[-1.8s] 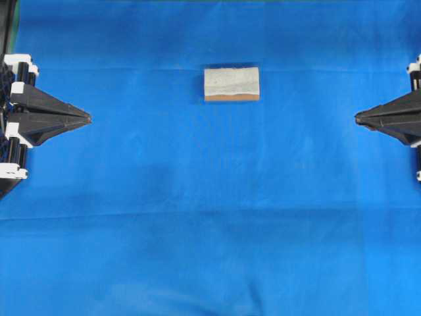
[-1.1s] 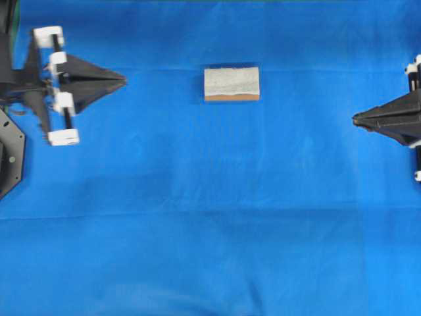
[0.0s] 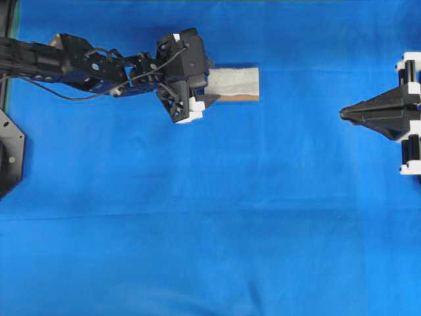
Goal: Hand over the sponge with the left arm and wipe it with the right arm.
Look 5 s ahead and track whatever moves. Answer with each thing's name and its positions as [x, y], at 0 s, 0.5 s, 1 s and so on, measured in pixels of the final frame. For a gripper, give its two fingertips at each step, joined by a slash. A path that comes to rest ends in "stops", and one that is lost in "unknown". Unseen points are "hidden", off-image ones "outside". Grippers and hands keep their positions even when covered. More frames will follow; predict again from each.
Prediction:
grey and orange sponge: [232, 84] [232, 85] [230, 97] [228, 130] [227, 142] [227, 141] [226, 141] [224, 140] [223, 140] [222, 140] [225, 145]
robot's left gripper: [215, 62]/[223, 102] [217, 72]/[222, 97] [219, 78]/[223, 95] [213, 122]/[216, 140] [211, 132]/[213, 150] [211, 131]/[213, 149] [211, 130]/[213, 148] [211, 131]/[213, 149] [213, 123]/[217, 156] [184, 118]/[184, 168] [141, 110]/[137, 163]
robot's right gripper: [348, 121]/[347, 106] [347, 121]/[347, 106] [343, 119]/[343, 105] [338, 121]/[338, 107] [330, 122]/[330, 108] [268, 161]/[267, 108] [237, 165]/[238, 116] [230, 162]/[231, 120] [231, 152]/[231, 130] stops

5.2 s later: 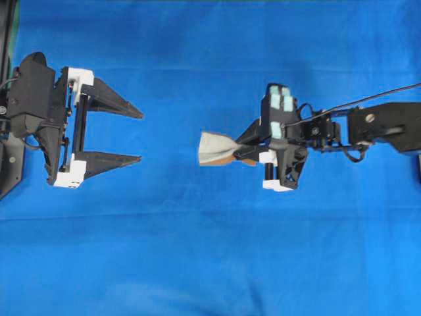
grey and orange sponge: [227, 149] [226, 155] [231, 118] [232, 115] [228, 152] [228, 166] [237, 124] [236, 105] [230, 150] [230, 183] [231, 143]
robot's right gripper: [234, 159]/[235, 139] [234, 172]/[234, 155] [239, 119]/[242, 102] [238, 99]/[242, 82] [237, 180]/[236, 162] [240, 197]/[239, 179] [247, 122]/[248, 104] [245, 105]/[248, 88] [242, 197]/[241, 179] [243, 203]/[241, 184] [241, 144]/[242, 126]

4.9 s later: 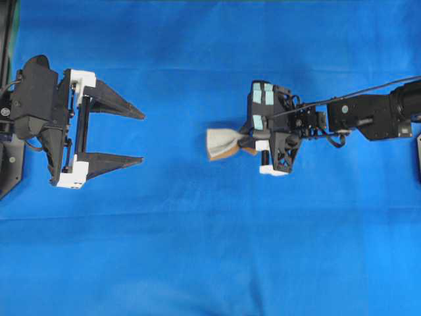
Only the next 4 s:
robot's left gripper: [144, 112]/[140, 164] [144, 112]/[140, 165] [144, 113]/[140, 165] [144, 112]/[140, 165] [144, 112]/[140, 165] [145, 111]/[141, 163] [115, 99]/[108, 155] [73, 102]/[64, 157] [62, 120]/[53, 169]
robot's right gripper: [240, 146]/[241, 128] [240, 147]/[241, 130] [240, 161]/[241, 121] [239, 155]/[241, 114] [256, 136]/[259, 86] [272, 133]/[275, 82] [310, 127]/[314, 73] [373, 128]/[376, 73] [375, 144]/[376, 94]

